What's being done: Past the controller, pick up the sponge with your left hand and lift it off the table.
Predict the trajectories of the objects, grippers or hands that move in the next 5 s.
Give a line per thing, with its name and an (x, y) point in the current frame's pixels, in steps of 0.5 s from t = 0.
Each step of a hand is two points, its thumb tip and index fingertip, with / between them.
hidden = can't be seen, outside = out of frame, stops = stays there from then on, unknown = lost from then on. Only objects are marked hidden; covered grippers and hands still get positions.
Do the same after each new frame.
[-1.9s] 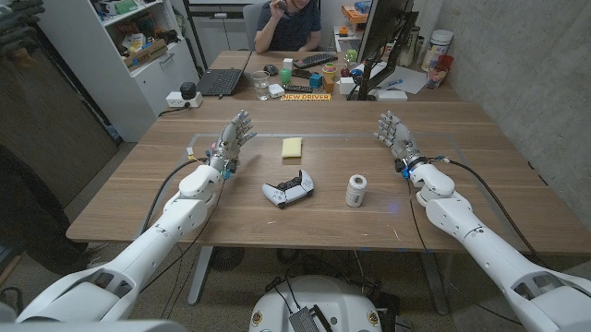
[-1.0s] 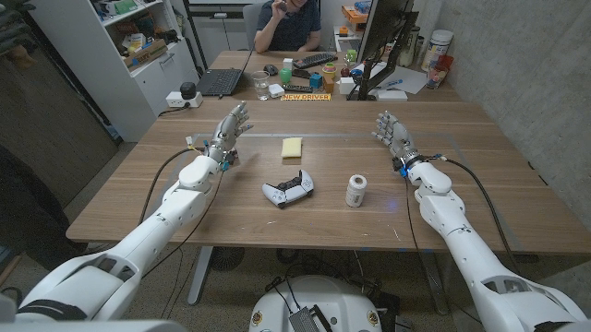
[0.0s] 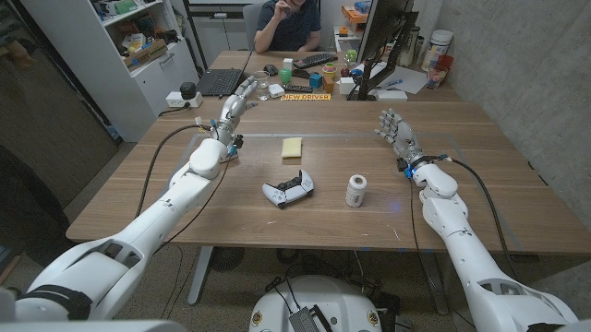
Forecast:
left hand: (258, 104)/(255, 75) (267, 77)/(260, 64) (280, 69)/(270, 51) (295, 64)/(281, 41) (307, 66)/(296, 38) (318, 75)/(312, 42) (324, 86)/(321, 51) (323, 99)/(324, 65) (318, 113)/(319, 77) (312, 125)/(317, 90) (311, 134)/(316, 102)
right hand: (374, 130)/(390, 109) (378, 130)/(394, 109) (379, 129)/(396, 108) (380, 128)/(397, 107) (381, 126)/(398, 105) (384, 125)/(400, 105) stops

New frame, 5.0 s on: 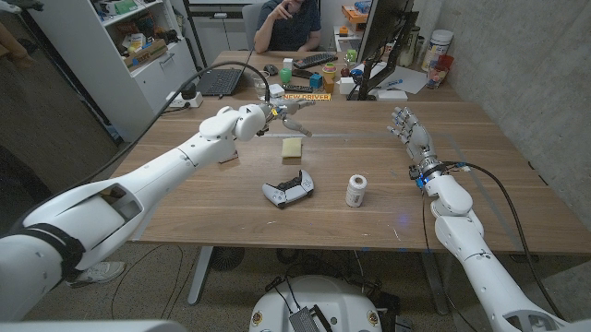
yellow sponge: (292, 148) (292, 148) (292, 148) (292, 148) (292, 148) (292, 148) (290, 145) (286, 142) (286, 132) (286, 121) (286, 111)
left hand: (311, 135)/(316, 102) (310, 143)/(316, 111) (309, 150)/(316, 118) (305, 155)/(313, 125) (301, 160)/(308, 130) (295, 160)/(304, 133) (294, 155)/(302, 139) (285, 152)/(296, 137) (284, 142)/(297, 129) (285, 131)/(298, 119) (288, 119)/(299, 109)

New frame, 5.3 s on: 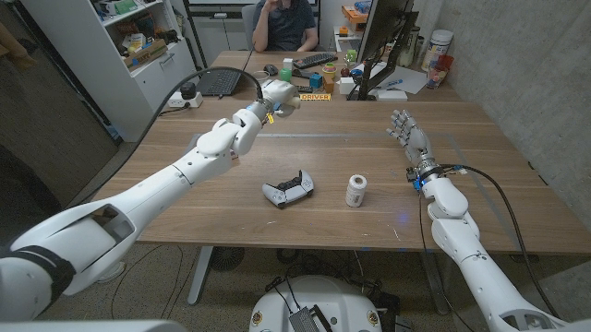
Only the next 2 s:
yellow sponge: (286, 105) (283, 93) (279, 86) (276, 81) (272, 80)
left hand: (289, 113)/(299, 103) (287, 102)/(296, 90) (284, 94)/(292, 82) (281, 89)/(290, 75) (279, 89)/(287, 74)

